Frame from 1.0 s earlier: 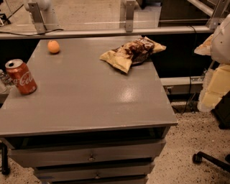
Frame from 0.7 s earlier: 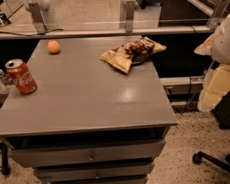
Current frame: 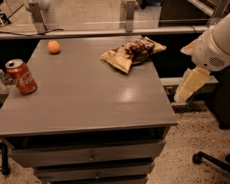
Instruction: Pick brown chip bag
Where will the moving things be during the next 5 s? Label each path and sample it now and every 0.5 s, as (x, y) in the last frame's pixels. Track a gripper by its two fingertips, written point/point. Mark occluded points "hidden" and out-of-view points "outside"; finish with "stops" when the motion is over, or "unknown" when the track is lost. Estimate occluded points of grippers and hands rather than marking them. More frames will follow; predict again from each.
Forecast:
brown chip bag: (131, 54) (131, 54) (131, 54) (131, 54) (131, 54) (130, 54) (127, 53) (125, 51) (124, 50) (117, 45) (112, 37)
robot gripper with yellow fingers: (177, 100)/(181, 51) (164, 85)/(174, 41) (158, 75)/(170, 35) (151, 72)/(166, 35) (143, 69)/(158, 35) (138, 66)/(152, 35) (136, 63)/(147, 39) (137, 57)/(144, 41) (137, 52)/(141, 44) (132, 46)/(135, 38) (128, 38)/(131, 30)

